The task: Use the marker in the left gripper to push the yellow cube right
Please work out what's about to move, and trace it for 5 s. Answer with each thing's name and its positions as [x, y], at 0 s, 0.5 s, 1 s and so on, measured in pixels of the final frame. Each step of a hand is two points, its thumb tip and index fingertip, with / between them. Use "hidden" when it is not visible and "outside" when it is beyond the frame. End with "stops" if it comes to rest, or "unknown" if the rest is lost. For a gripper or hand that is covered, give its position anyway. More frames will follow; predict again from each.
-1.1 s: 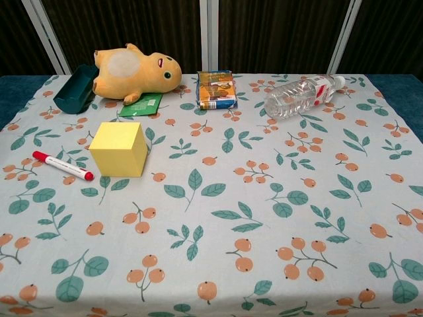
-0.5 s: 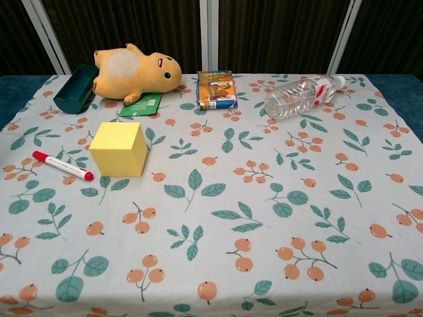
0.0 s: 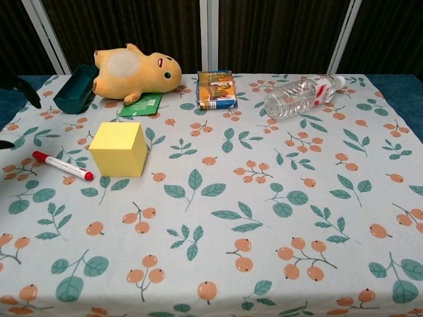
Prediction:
white marker with red cap: [63, 166] [63, 166] [62, 166] [60, 168] [60, 169] [61, 168] [60, 165] [55, 158] [50, 153] [56, 154] [87, 150]
yellow cube: [120, 149] [120, 149] [120, 149] [120, 149] [120, 149] [120, 149] [120, 149] [120, 149] [120, 149] [123, 149] [143, 145]
five-fingered robot hand: [13, 145]/[39, 107] [47, 165]/[68, 139] [61, 172]/[73, 156] [57, 174]/[65, 164] [58, 173]/[63, 164] [61, 173]/[68, 164] [61, 170]/[67, 162] [56, 163]/[58, 156] [52, 158]/[48, 150] [58, 159]/[54, 151] [88, 156]/[84, 147]

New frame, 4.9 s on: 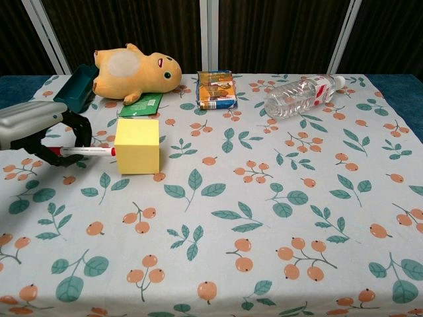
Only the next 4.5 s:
white marker with red cap: [81, 151] [112, 147] [131, 135] [114, 134] [135, 126] [161, 124] [193, 129] [203, 132] [162, 135] [120, 143]
yellow cube: [137, 146] [164, 141] [185, 131] [183, 131] [189, 131] [213, 132] [247, 140] [269, 148] [271, 151] [271, 151]
five-fingered robot hand: [83, 157]/[79, 148] [112, 152]/[108, 144] [131, 140]/[127, 131] [114, 139]/[109, 131] [137, 130]/[132, 122] [164, 129]/[158, 120] [195, 134]/[190, 124] [205, 137]/[199, 127] [163, 140]/[161, 131] [119, 148]/[124, 139]

